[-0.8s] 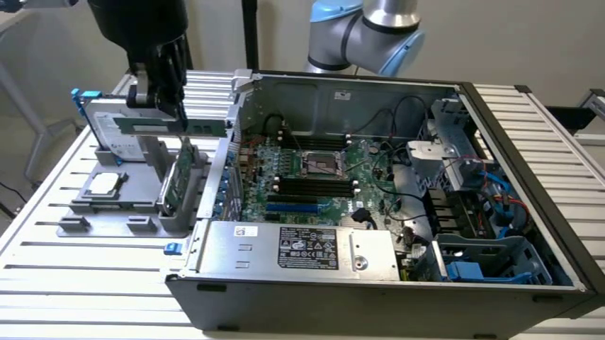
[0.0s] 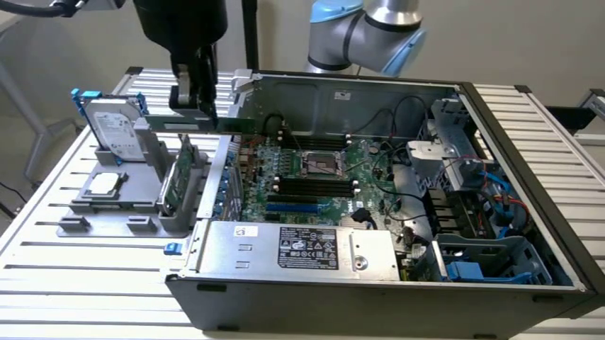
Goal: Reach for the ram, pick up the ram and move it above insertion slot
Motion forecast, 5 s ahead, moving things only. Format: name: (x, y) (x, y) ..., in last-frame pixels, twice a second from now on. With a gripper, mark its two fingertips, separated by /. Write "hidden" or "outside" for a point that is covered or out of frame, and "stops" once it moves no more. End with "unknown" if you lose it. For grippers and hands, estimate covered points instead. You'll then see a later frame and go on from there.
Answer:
green RAM stick: (201, 125) (220, 124) (238, 124) (256, 124) (274, 125) (292, 125) (304, 122) (310, 115) (316, 109) (319, 103) (319, 102)
gripper: (219, 125)/(219, 127) (238, 124)/(238, 126) (256, 124)/(256, 126) (274, 124)/(274, 126) (292, 126)/(292, 128) (309, 127)/(310, 129) (324, 124)/(324, 126) (330, 117)/(331, 119) (332, 109)/(332, 111) (332, 104)/(332, 105) (332, 103)/(332, 104)

